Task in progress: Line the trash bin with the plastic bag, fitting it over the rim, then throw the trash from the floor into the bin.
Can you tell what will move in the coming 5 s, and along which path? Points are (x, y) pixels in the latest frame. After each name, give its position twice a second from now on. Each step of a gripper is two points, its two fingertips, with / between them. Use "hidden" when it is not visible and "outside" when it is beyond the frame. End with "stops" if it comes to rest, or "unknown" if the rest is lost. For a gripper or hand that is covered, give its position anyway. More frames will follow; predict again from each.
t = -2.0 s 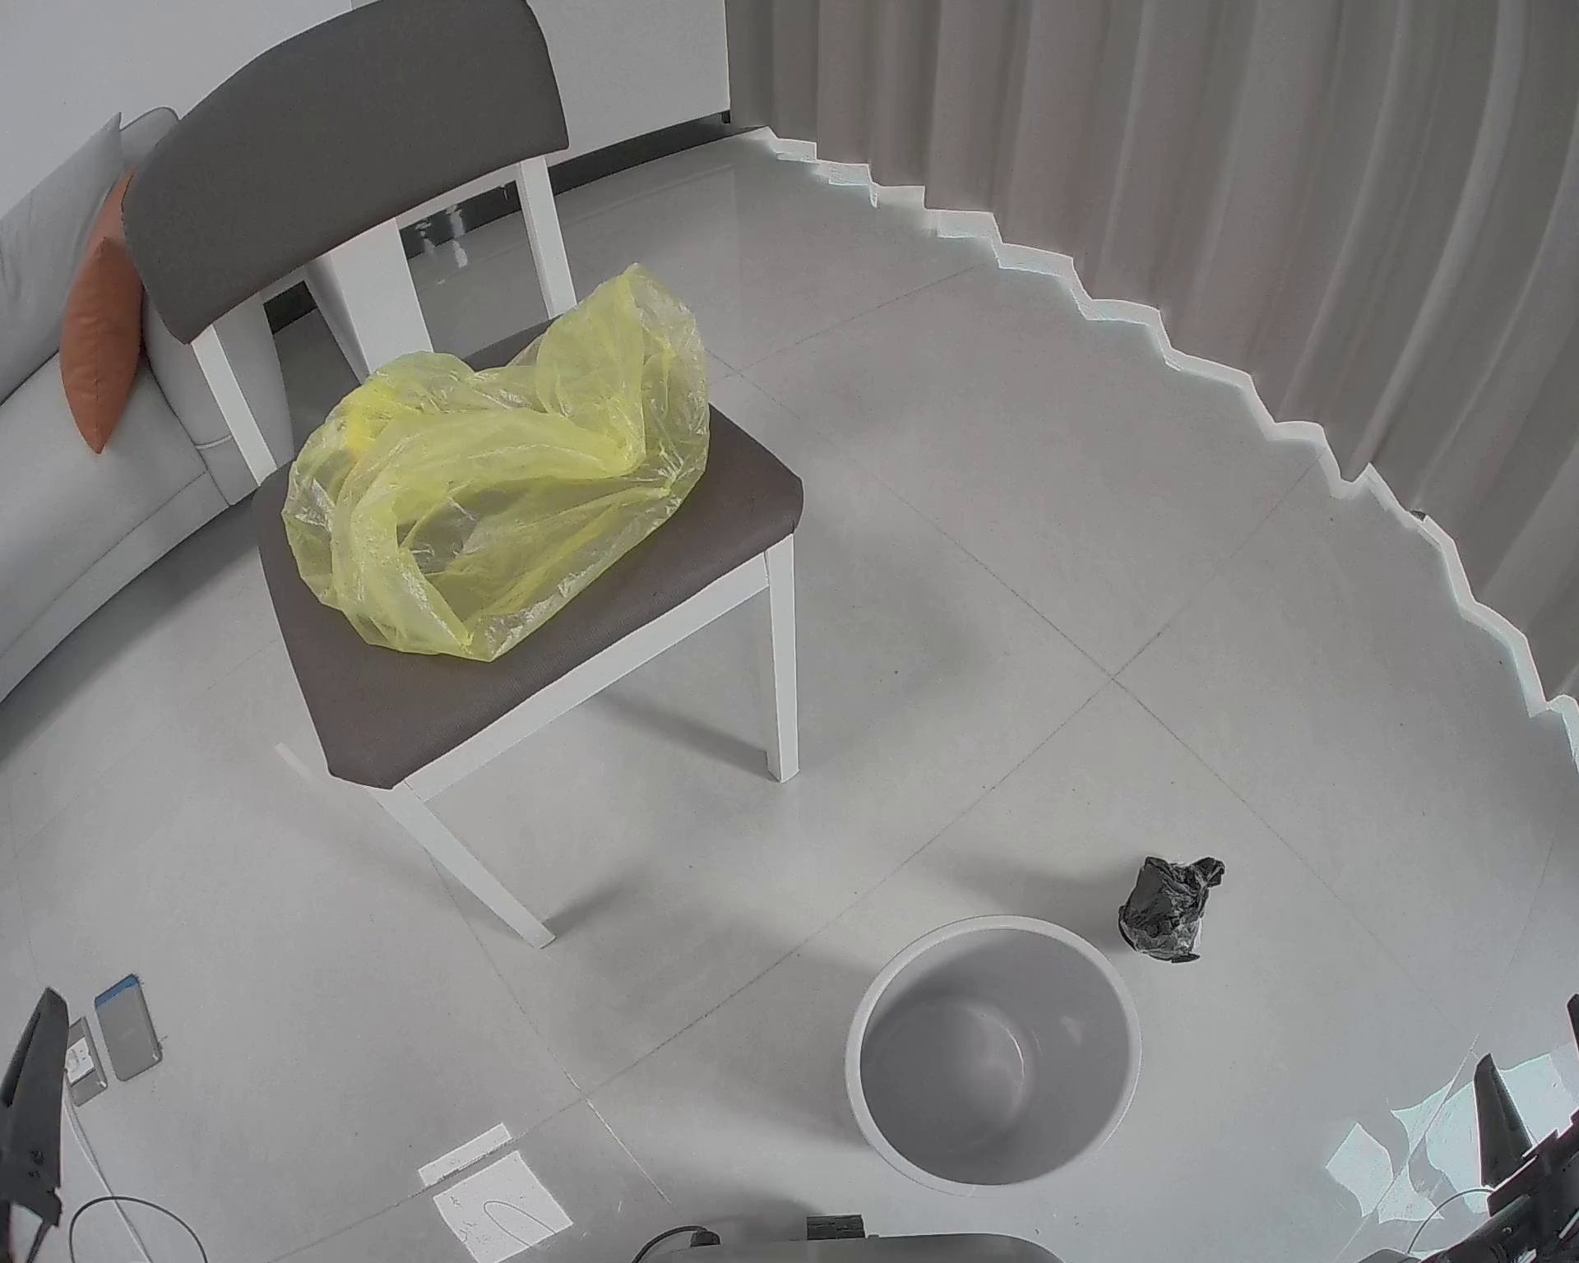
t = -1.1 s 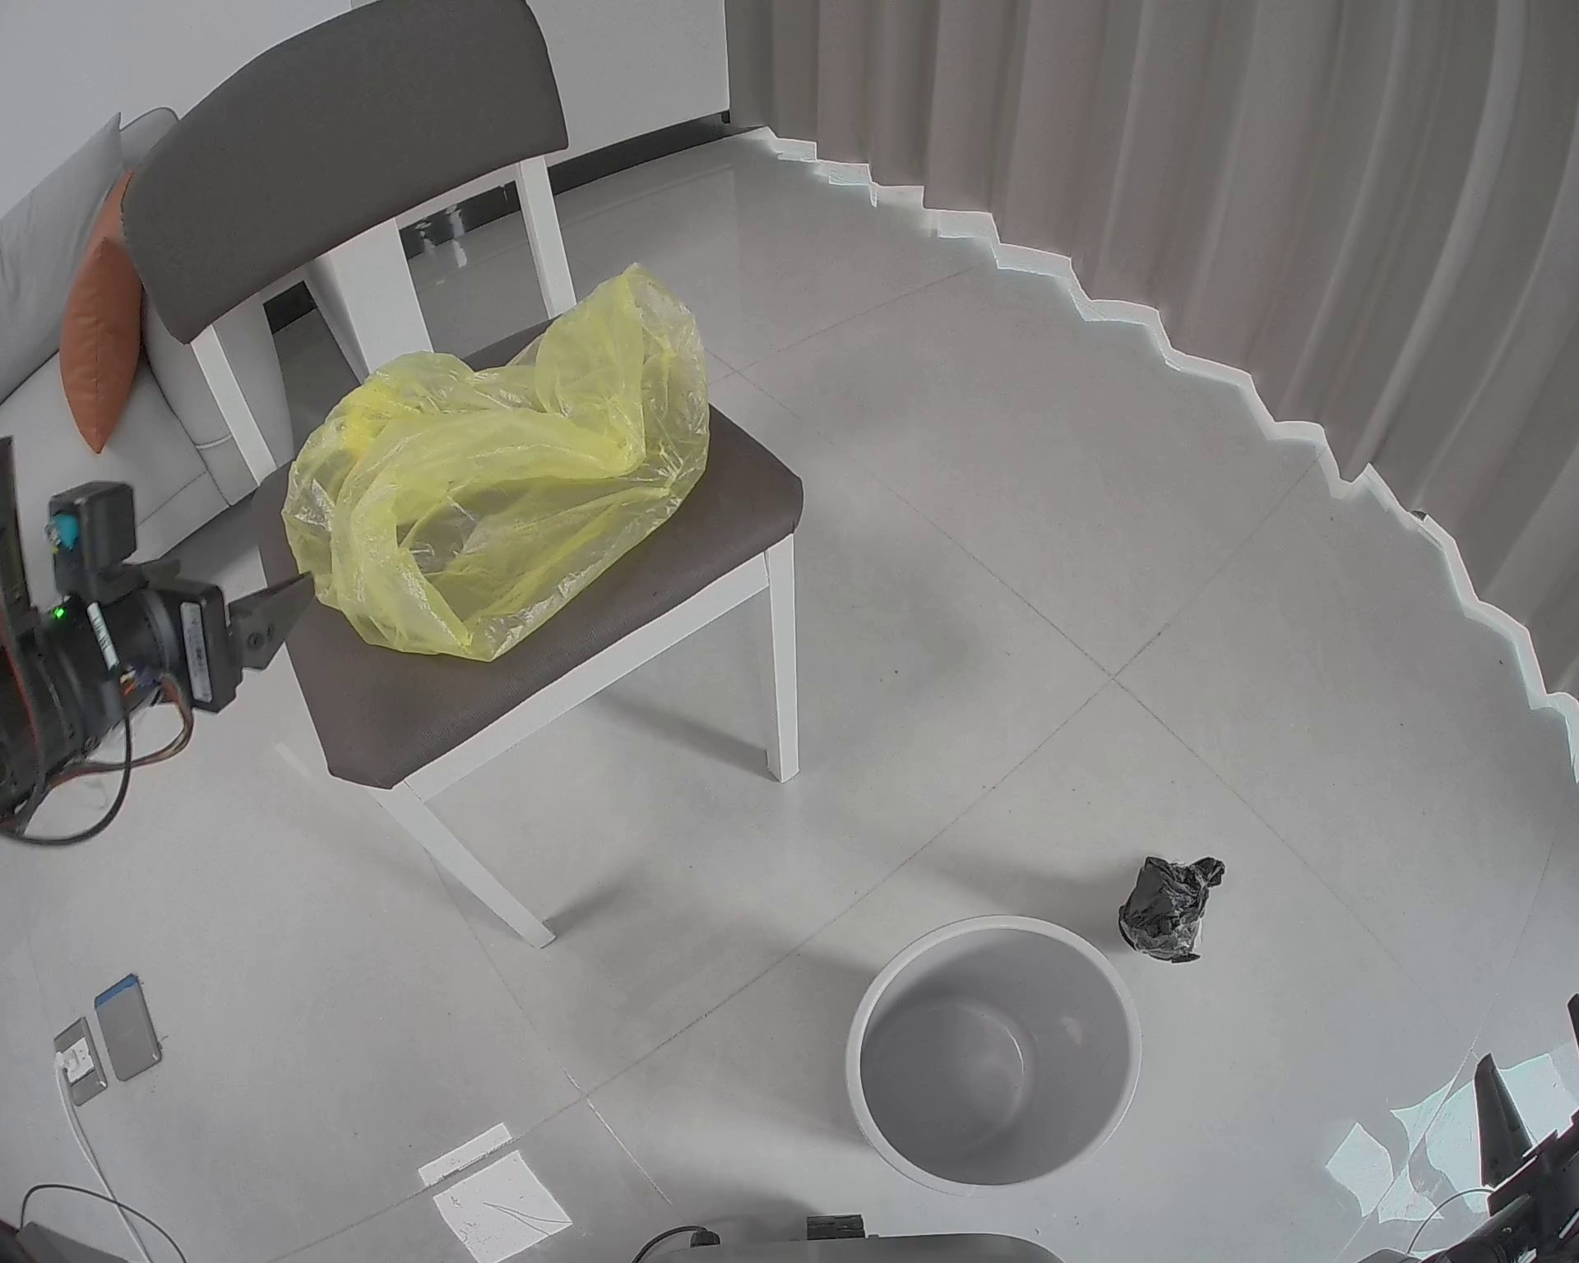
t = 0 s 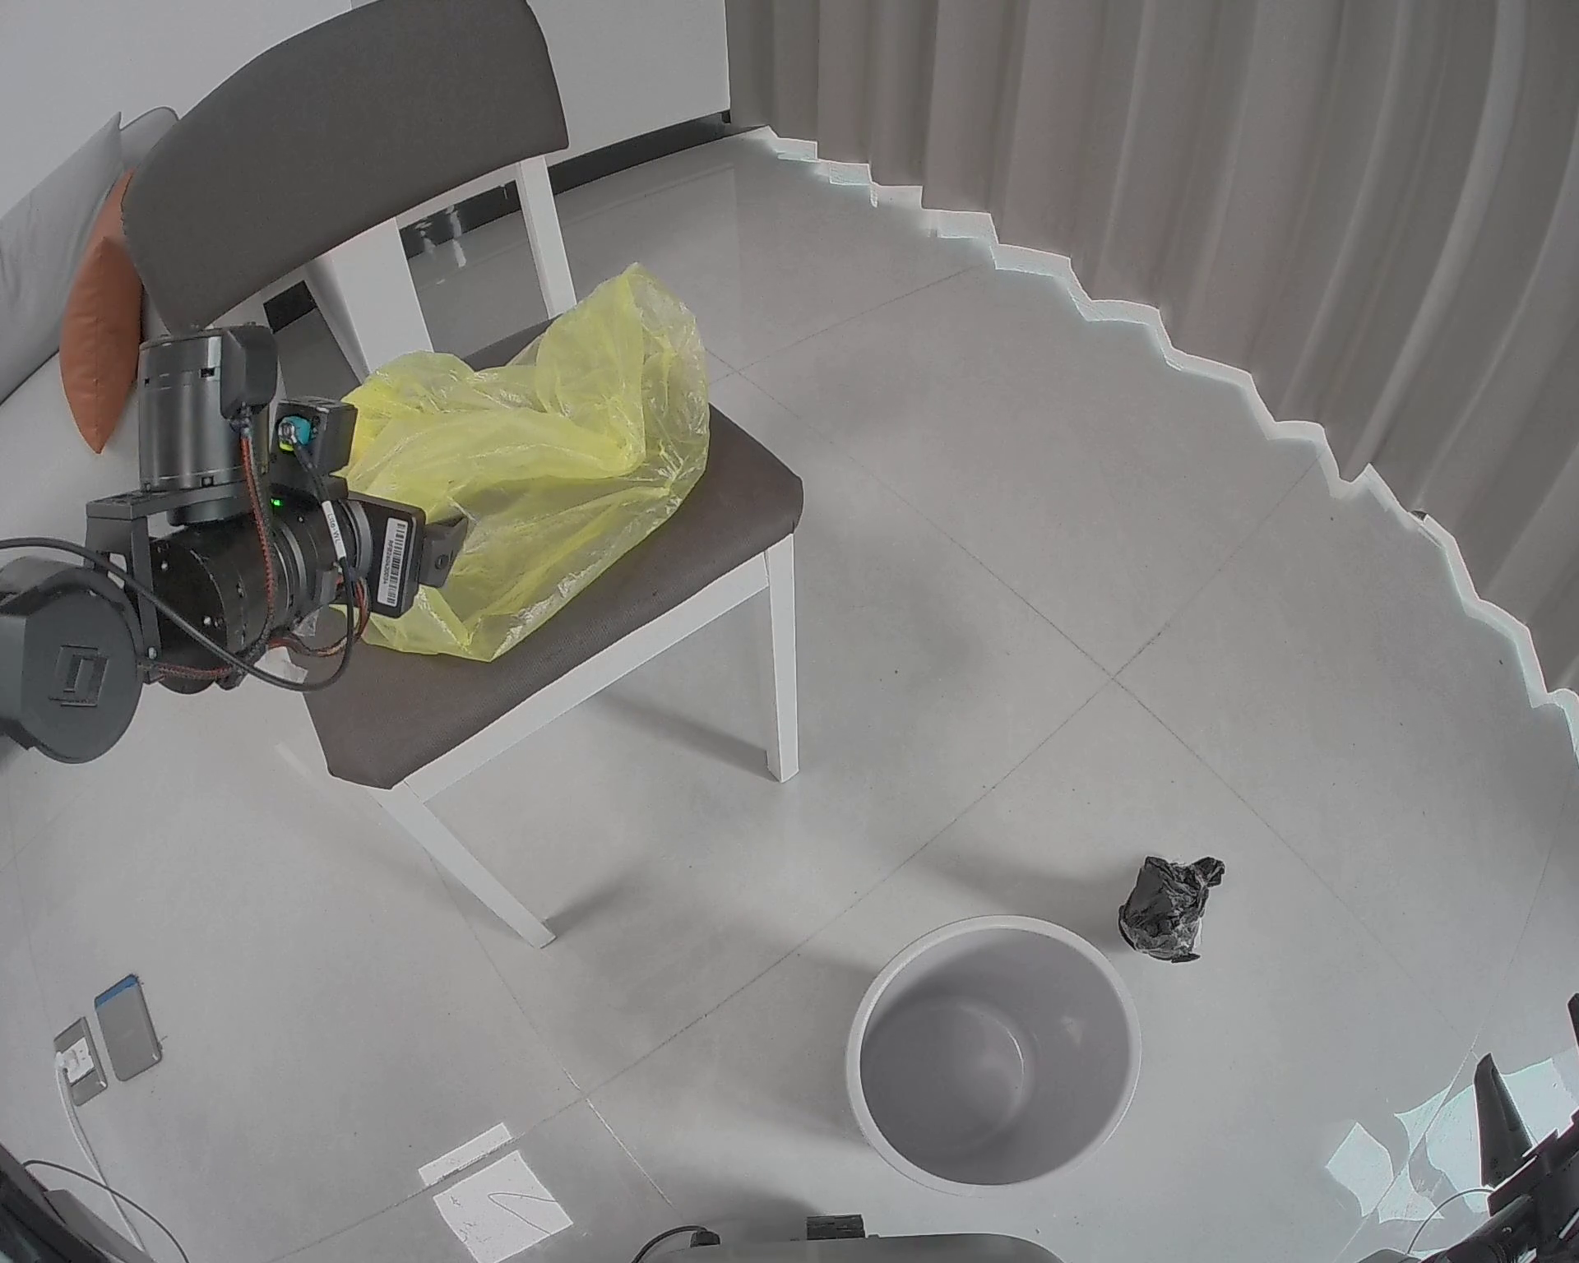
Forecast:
yellow plastic bag: (503, 479) (503, 479) (506, 469) (550, 403) (630, 391) (760, 454) (858, 498) (939, 491) (1003, 500) (1006, 505) (1009, 552)
robot's left gripper: (325, 500)/(462, 538) (322, 528)/(445, 562) (389, 531)/(395, 533) (437, 427)/(444, 431) (520, 353)/(526, 362) (604, 347)/(609, 359) (702, 353)/(707, 366) (788, 283)/(794, 297) (813, 224)/(819, 238) (806, 226)/(812, 239) (785, 283)/(795, 287)
robot's right gripper: (1492, 1055)/(1574, 1000) (1491, 1055)/(1575, 1000) (1561, 1000)/outside outside (1478, 513)/(1540, 522) (1412, 489)/(1480, 499) (1357, 423)/(1430, 438) (1295, 528)/(1366, 525) (1287, 617)/(1354, 595) (1321, 632)/(1324, 630) (1317, 670)/(1321, 668)

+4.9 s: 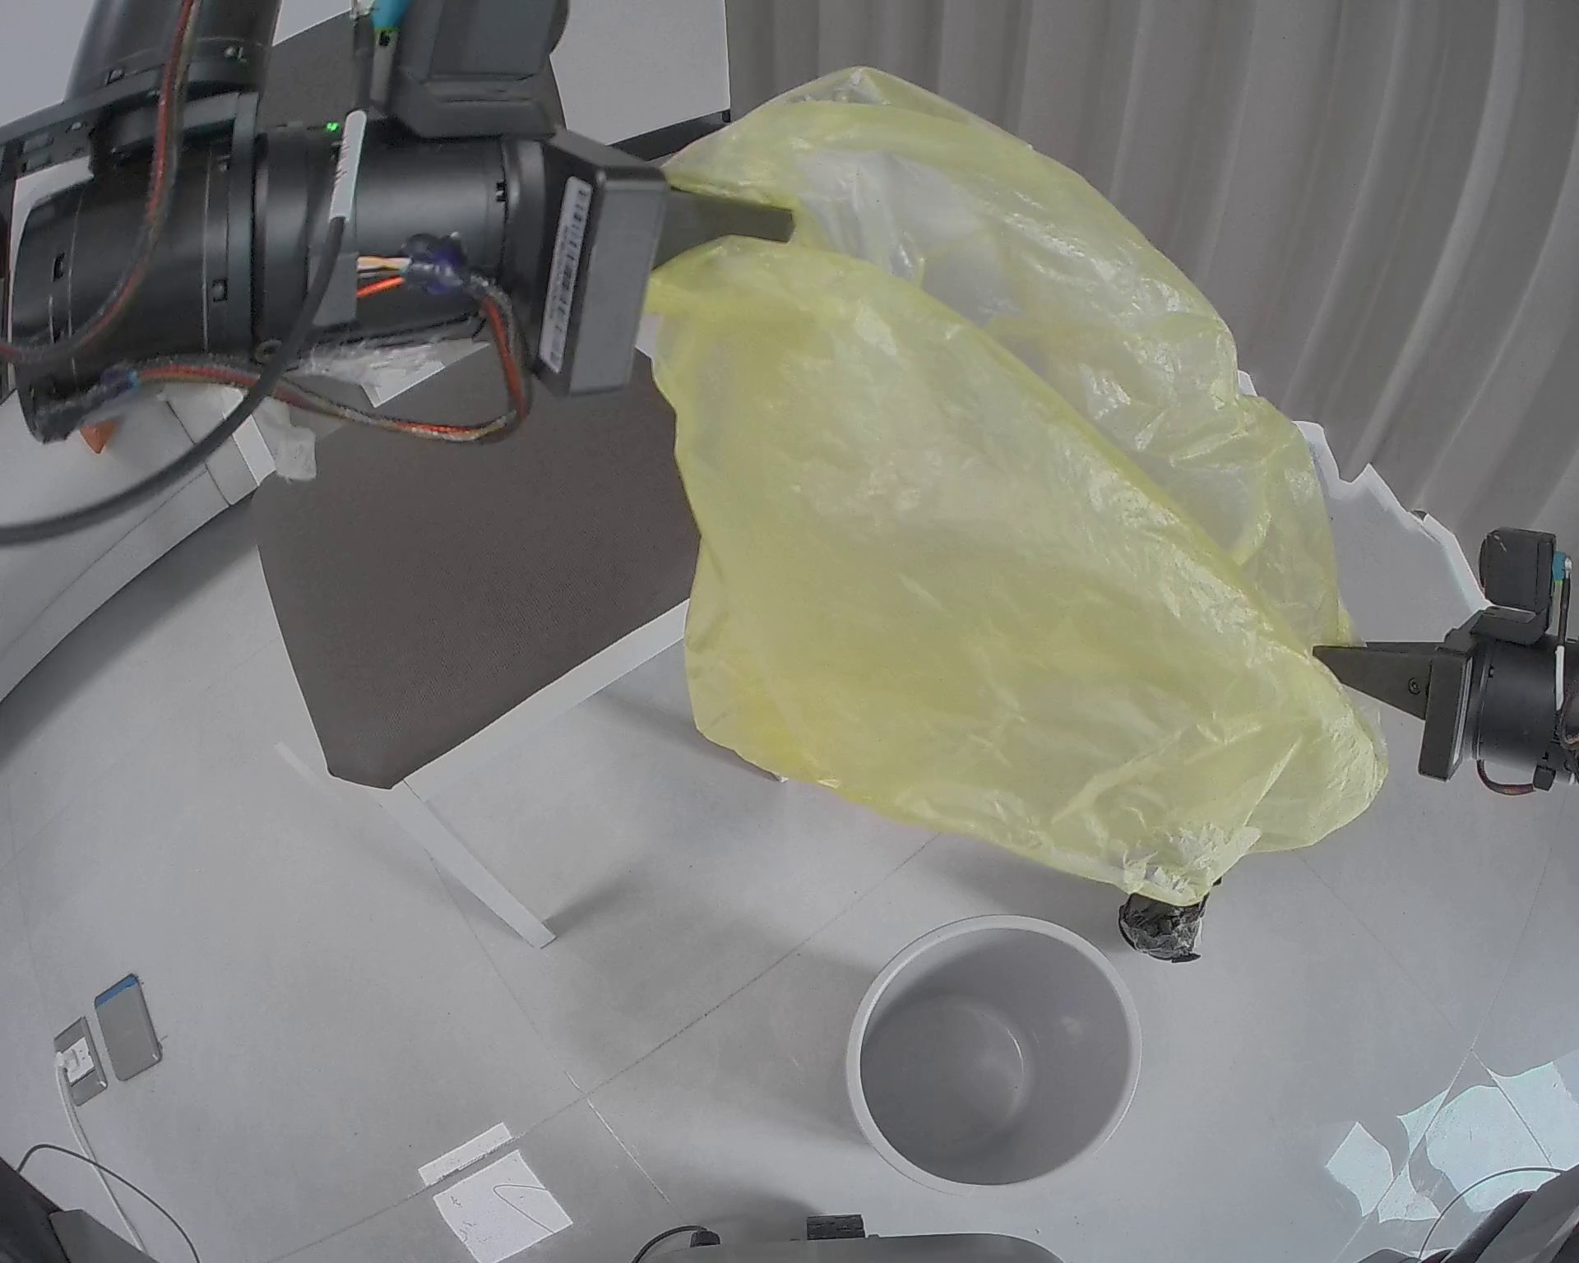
yellow plastic bag: (1009, 508) (1009, 728) (1018, 948) (1067, 1069) (1080, 1076) (1054, 1040) (1021, 999) (1002, 1024) (982, 1071) (992, 1103) (989, 1123)
robot's left gripper: (777, 238)/(787, 243) (766, 583)/(775, 588) (793, 880)/(802, 885) (874, 1011)/(882, 1016) (892, 1033)/(900, 1037) (857, 967)/(864, 969) (841, 930)/(847, 932) (823, 964)/(829, 965) (777, 1066)/(782, 1068) (793, 1115)/(799, 1117) (782, 1147)/(789, 1149)
robot's right gripper: (1318, 657)/(1322, 655) (1298, 744)/(1302, 742) (1280, 923)/(1284, 920) (1281, 972)/(1285, 969) (1264, 948)/(1268, 945) (1236, 887)/(1241, 885) (1196, 876)/(1200, 873) (1157, 918)/(1162, 916) (1178, 997)/(1182, 994) (1208, 1041)/(1212, 1039) (1213, 1042)/(1217, 1039)

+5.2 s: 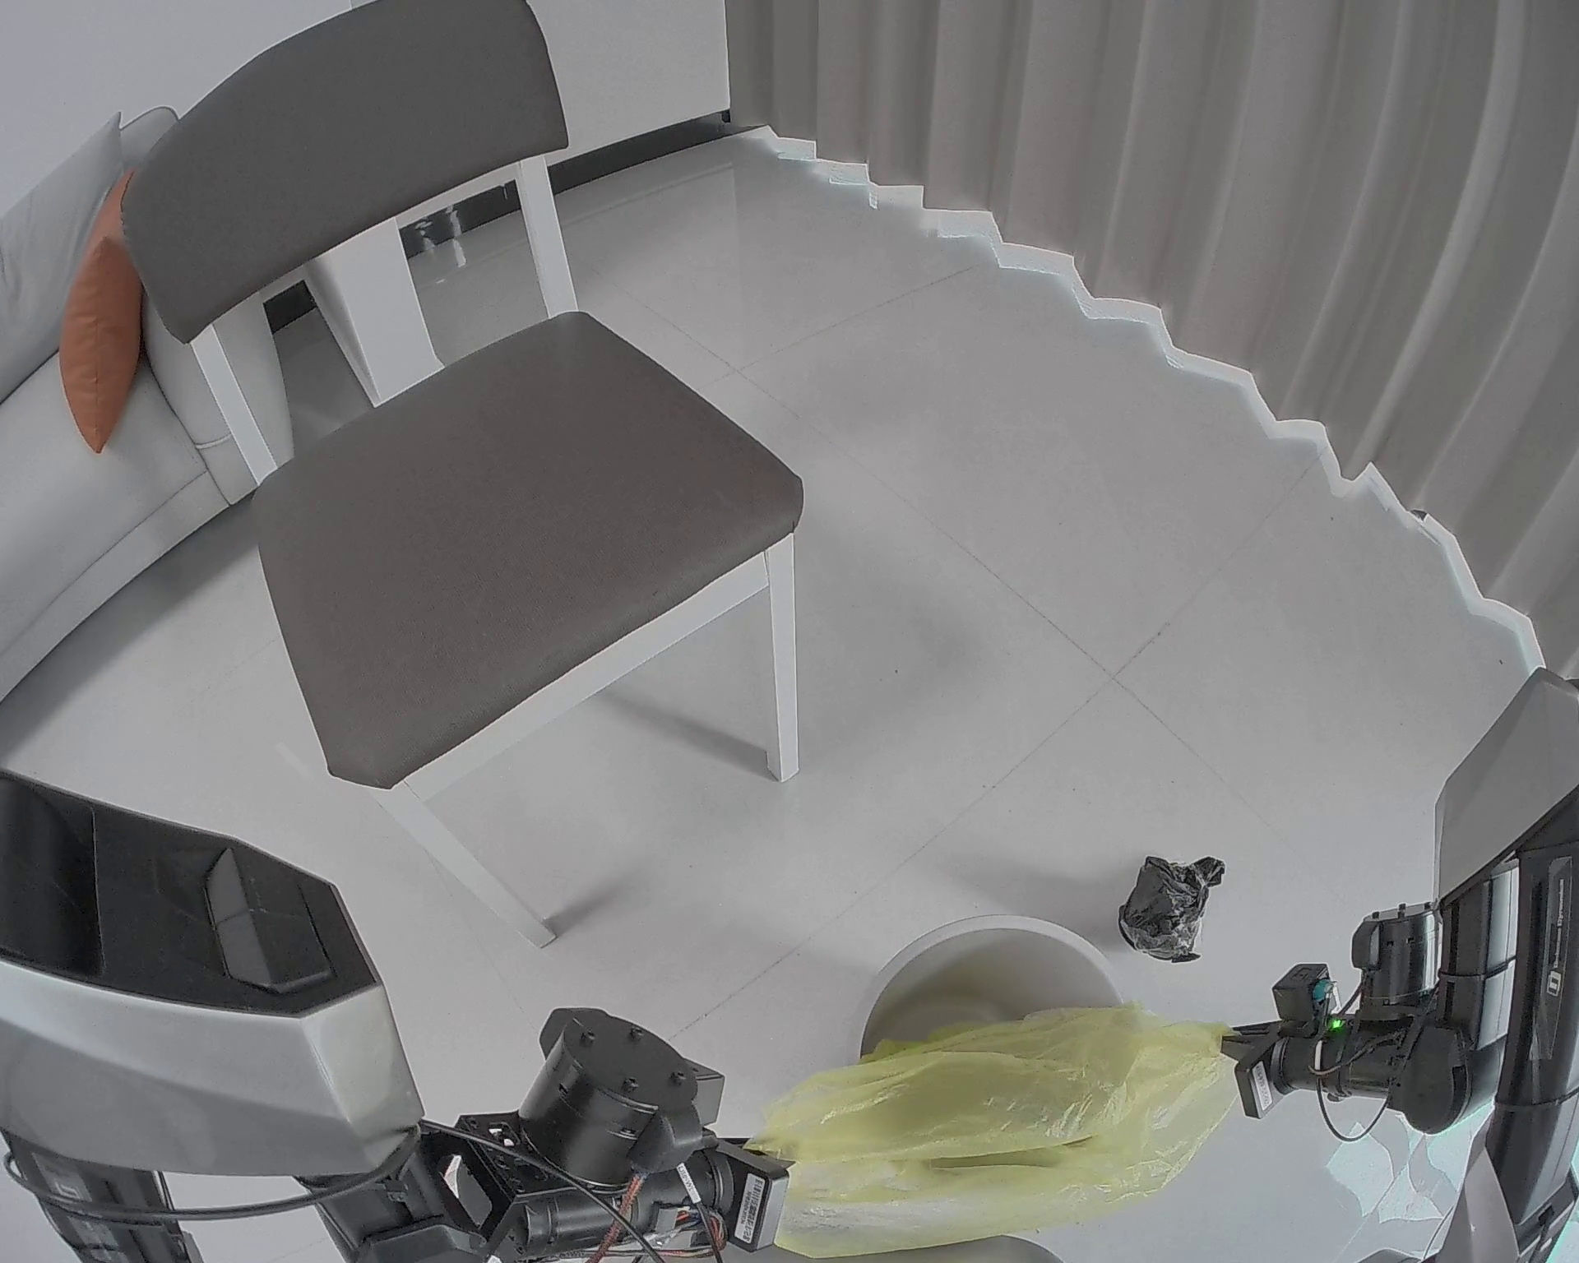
yellow plastic bag: (987, 1130) (992, 1132) (994, 1127) (1017, 1137) (1039, 1152) (1030, 1130) (1022, 1108) (1014, 1085) (1009, 1090) (998, 1086) (994, 1085)
robot's left gripper: (787, 1154)/(793, 1157) (793, 1166)/(799, 1169) (795, 1171)/(801, 1173) (801, 1247)/(807, 1250) (831, 1254)/(837, 1257) (815, 1137)/(821, 1139) (829, 1117)/(835, 1119) (835, 1142)/(840, 1144) (834, 1144)/(840, 1147) (830, 1140)/(849, 1148) (718, 1148)/(826, 1197)
robot's right gripper: (1223, 1042)/(1227, 1039) (1216, 1035)/(1220, 1032) (1212, 1033)/(1215, 1030) (1241, 1032)/(1245, 1028) (1245, 1038)/(1248, 1035) (1222, 969)/(1226, 966) (1211, 957)/(1215, 955) (1198, 963)/(1201, 961) (1177, 999)/(1219, 959) (1202, 977)/(1270, 908) (1200, 968)/(1269, 893)

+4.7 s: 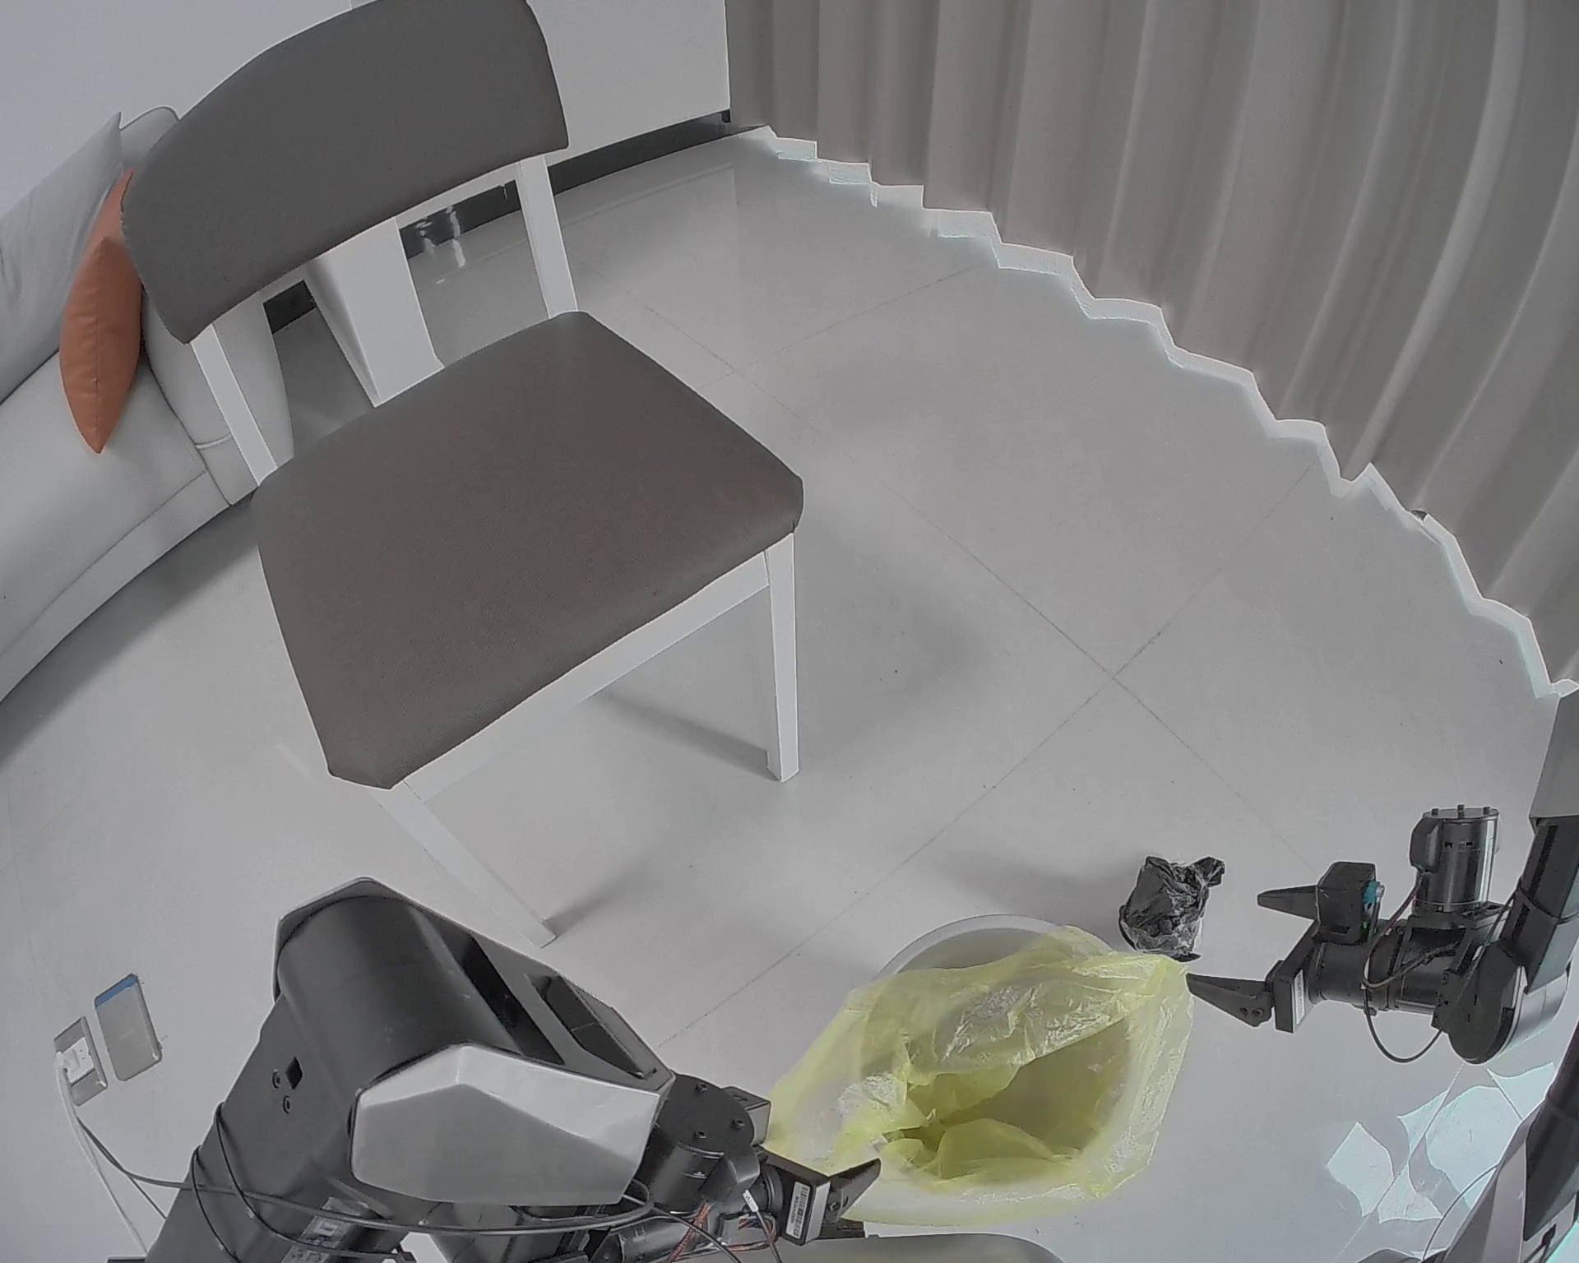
robot's left gripper: (781, 1134)/(873, 1173) (687, 1123)/(796, 1174) (776, 979)/(885, 1041) (805, 988)/(913, 1055) (755, 1021)/(853, 1093) (770, 1034)/(858, 1106) (772, 1017)/(863, 1091) (759, 958)/(857, 1032) (905, 919)/(995, 1003) (958, 940)/(1039, 1027) (988, 957)/(1059, 1039)
robot's right gripper: (1196, 978)/(1264, 905) (1206, 954)/(1276, 880) (1221, 949)/(1292, 879) (1198, 1012)/(1266, 941) (1175, 1007)/(1240, 949) (1170, 1003)/(1234, 947) (1171, 1010)/(1235, 953) (1204, 995)/(1270, 935) (1250, 964)/(1321, 898) (1268, 902)/(1338, 835) (1278, 899)/(1345, 830)

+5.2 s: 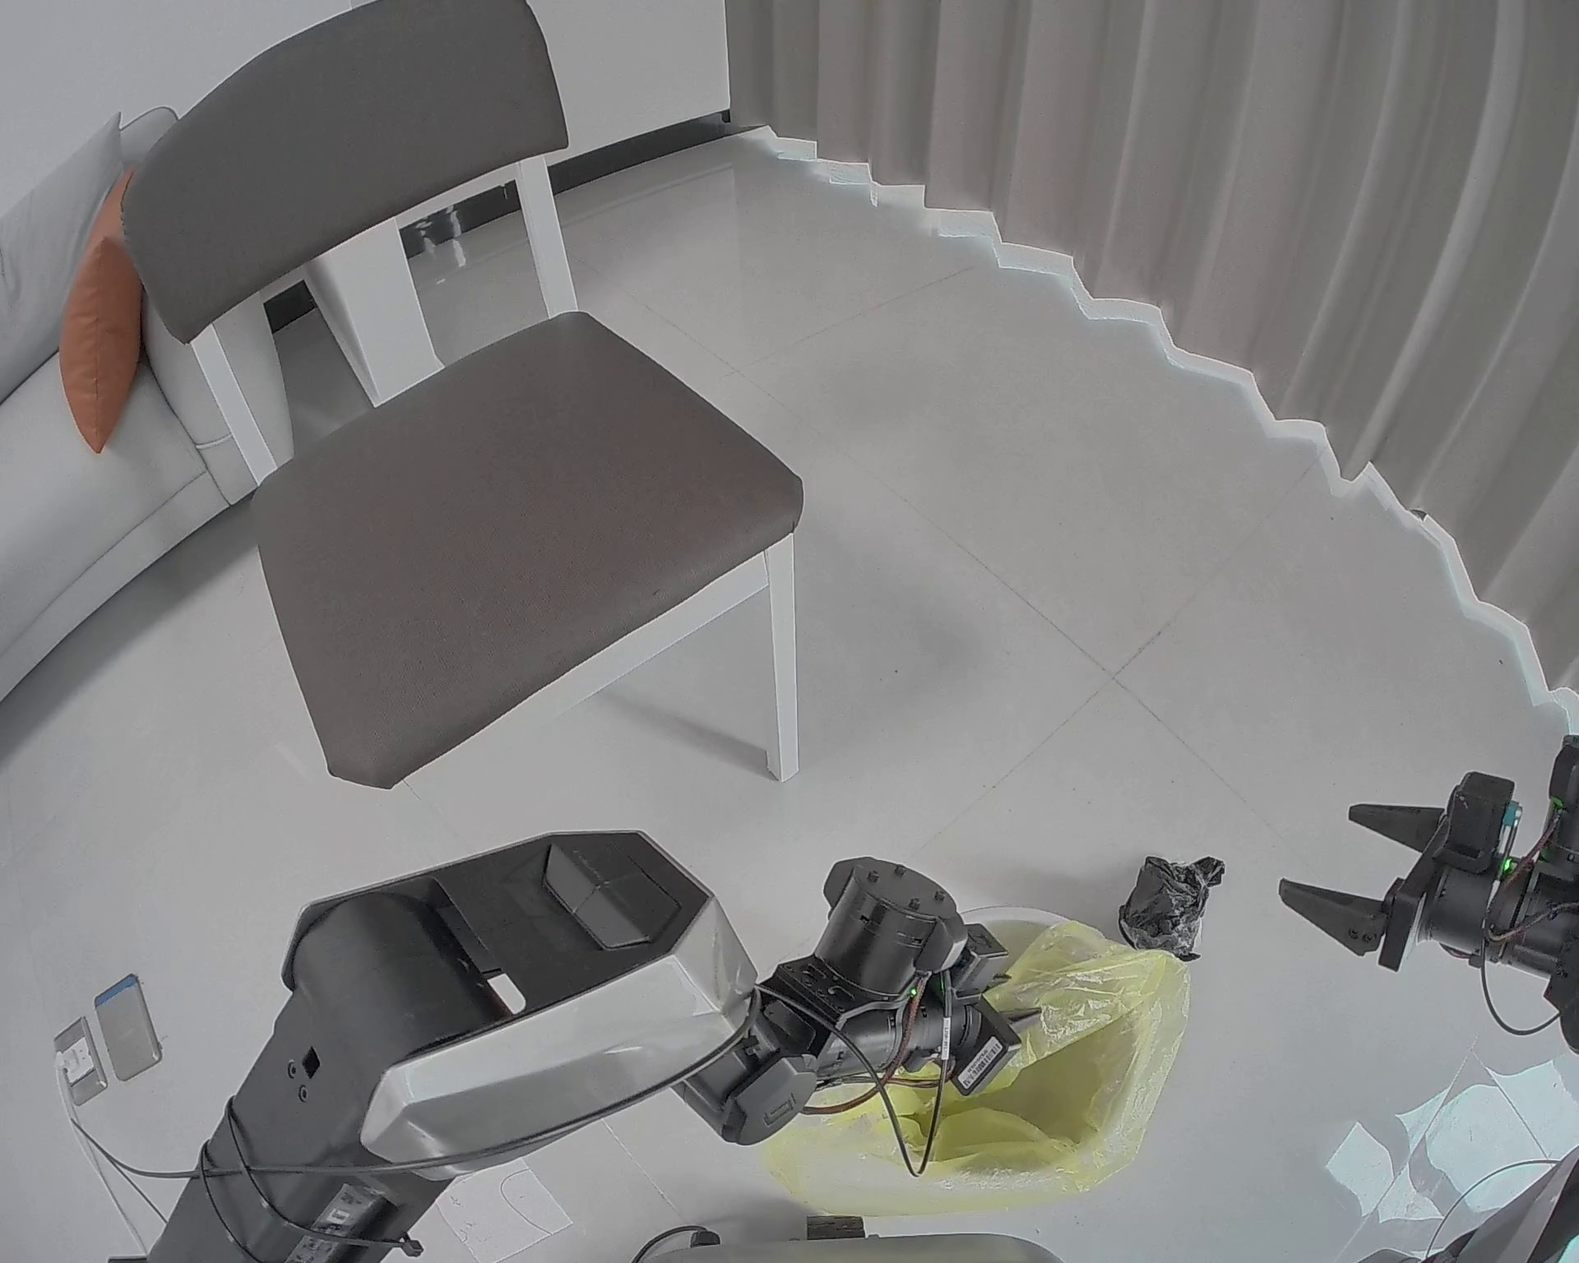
yellow plastic bag: (984, 1073) (979, 1061) (979, 1043) (976, 1026) (975, 1024) (982, 1036) stops
robot's left gripper: (1012, 991)/(1032, 1014) (1001, 962)/(1005, 967) (1001, 897)/(1005, 901) (979, 862)/(984, 866) (967, 847)/(971, 851) (998, 906)/(1002, 910) (992, 895)/(1017, 919) (951, 871)/(1040, 941) (837, 871)/(932, 934) (766, 919)/(869, 970) (736, 999)/(833, 1054)
robot's right gripper: (1290, 879)/(1356, 812) (1312, 857)/(1379, 792) (1311, 870)/(1378, 804) (1309, 884)/(1376, 818) (1304, 900)/(1372, 832) (1301, 912)/(1369, 843) (1300, 916)/(1368, 847) (1288, 898)/(1353, 835) (1237, 910)/(1302, 854) (1183, 904)/(1250, 853) (1185, 922)/(1250, 878)

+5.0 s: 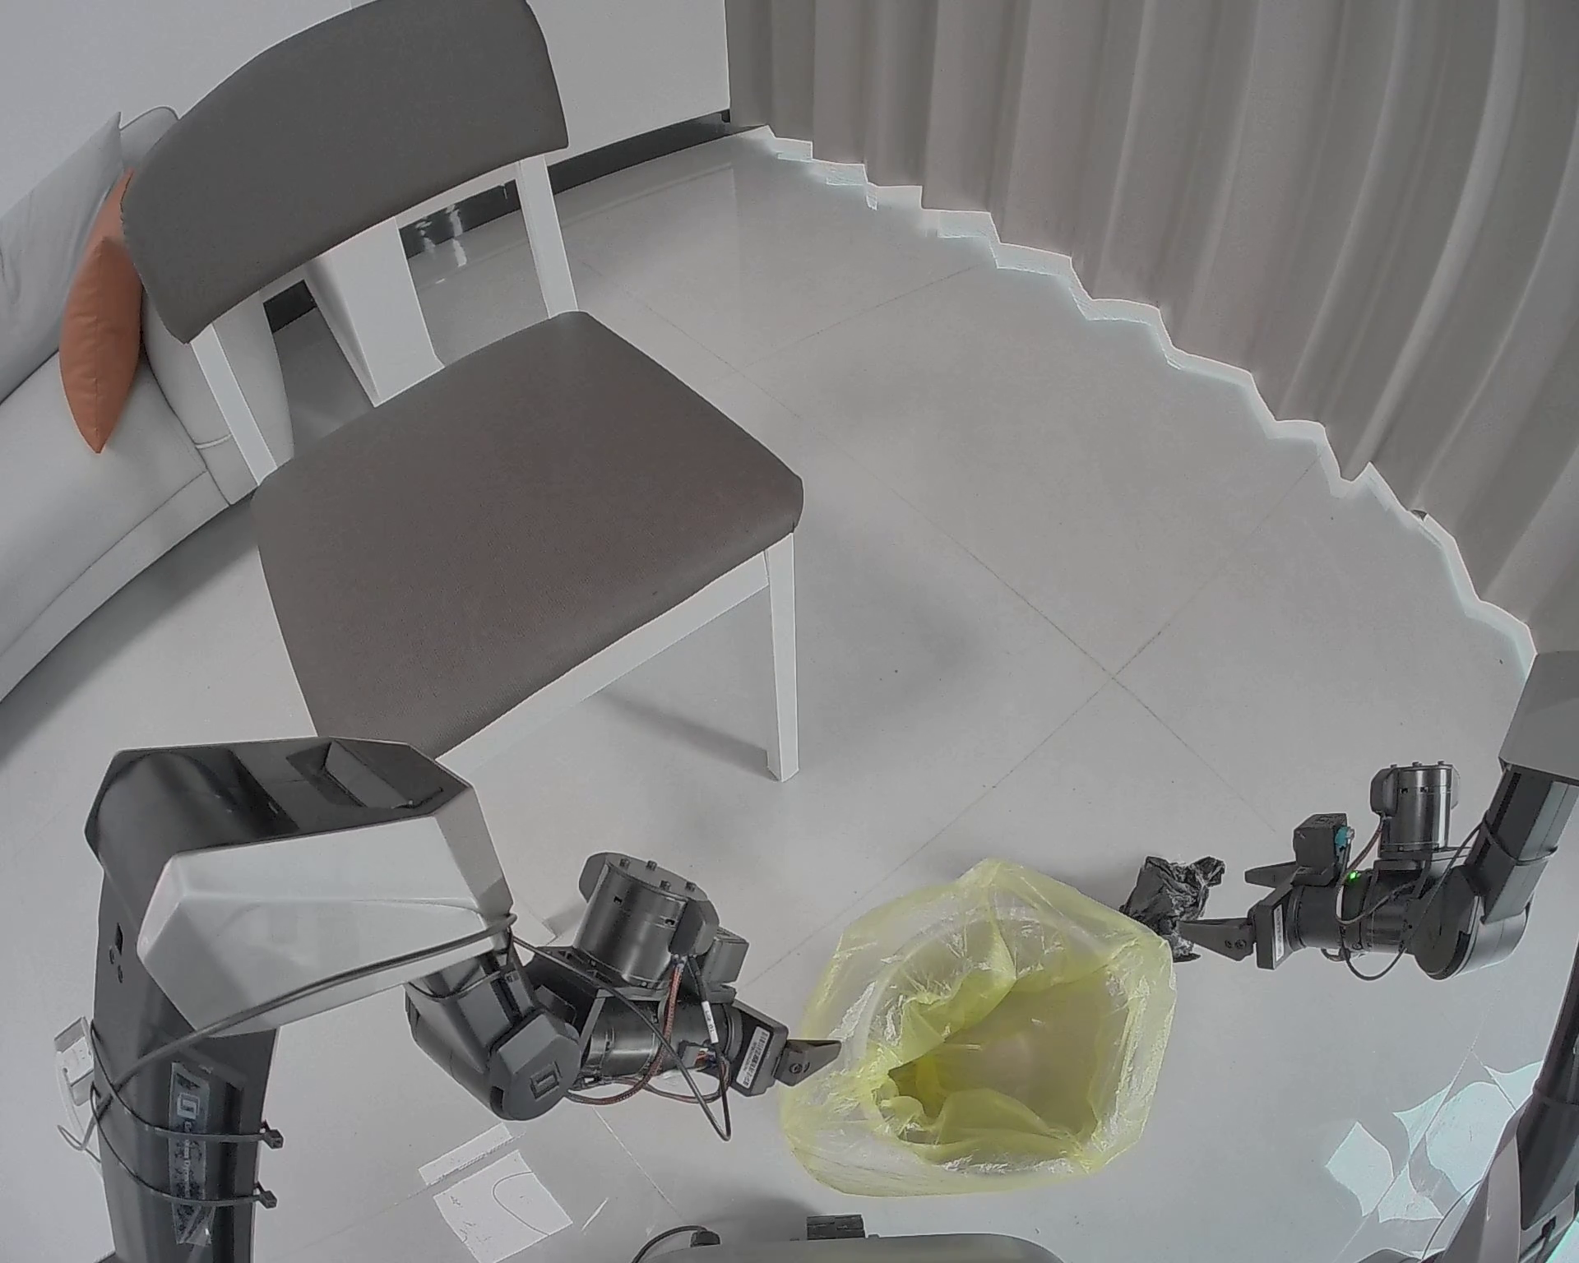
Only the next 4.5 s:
robot's left gripper: (736, 999)/(833, 1054) (749, 1025)/(842, 1081) (784, 1049)/(848, 1090) (833, 1070)/(837, 1074) (841, 1068)/(846, 1072) (842, 1066)/(847, 1069) (845, 1063)/(849, 1066) (837, 1063)/(842, 1066) (850, 1049)/(854, 1051) (829, 1066)/(834, 1069)
robot's right gripper: (1185, 922)/(1250, 878) (1186, 933)/(1251, 886) (1190, 932)/(1255, 883) (1178, 929)/(1242, 880) (1141, 946)/(1204, 895) (1132, 945)/(1186, 901) (1133, 931)/(1136, 929) (1131, 932)/(1134, 931) (1105, 938)/(1108, 936) (1107, 972)/(1110, 970)

